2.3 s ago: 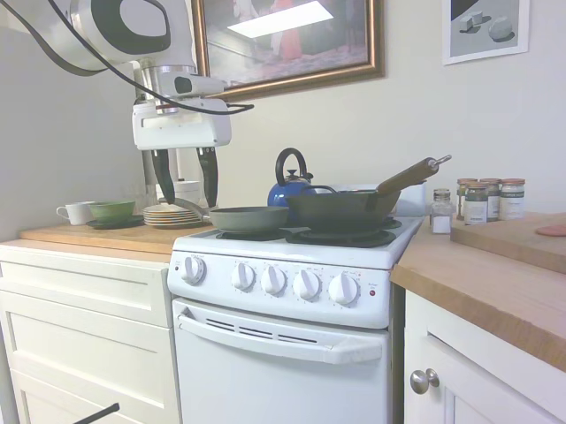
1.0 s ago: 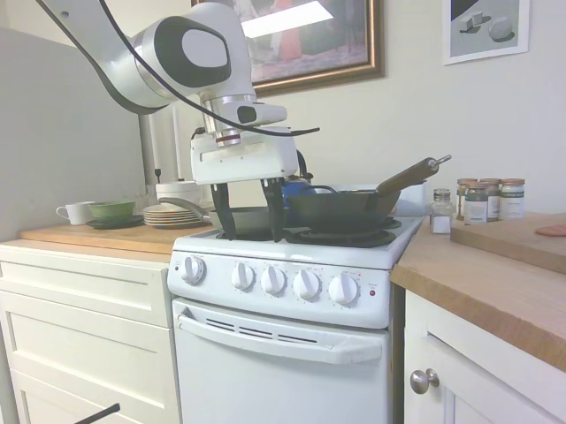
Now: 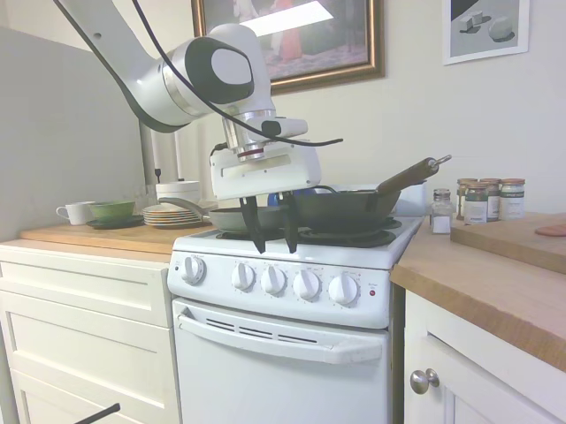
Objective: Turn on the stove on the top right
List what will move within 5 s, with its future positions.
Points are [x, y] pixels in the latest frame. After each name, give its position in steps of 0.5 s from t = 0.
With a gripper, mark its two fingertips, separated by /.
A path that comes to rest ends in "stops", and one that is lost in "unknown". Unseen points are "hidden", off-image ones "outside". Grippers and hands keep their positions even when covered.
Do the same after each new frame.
gripper: [292, 247]/[264, 248] [286, 251]/[278, 251] [289, 261]/[288, 261] [294, 270]/[294, 270] [296, 270]/[296, 270] [301, 269]/[301, 269] [299, 272]/[299, 272] [300, 270]/[300, 270] [307, 263]/[307, 263] [311, 274]/[311, 274] [308, 275]/[308, 275]

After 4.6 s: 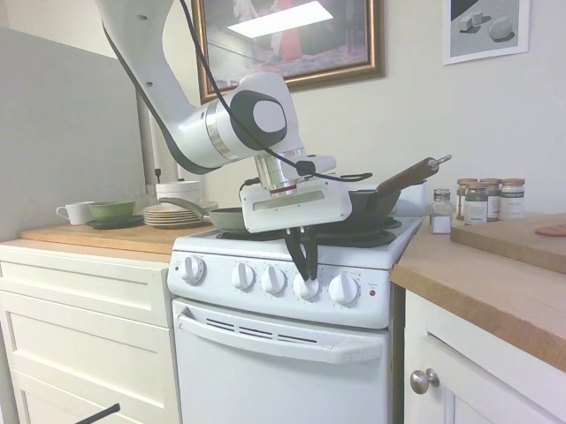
gripper: [310, 275]/[310, 275] [307, 274]/[307, 274] [296, 273]/[296, 273] [294, 282]/[294, 282] [297, 290]/[297, 290] [298, 292]/[298, 292] [289, 289]/[289, 289] [270, 284]/[270, 284] [244, 260]/[244, 260] [242, 253]/[235, 253] [246, 254]/[225, 252]

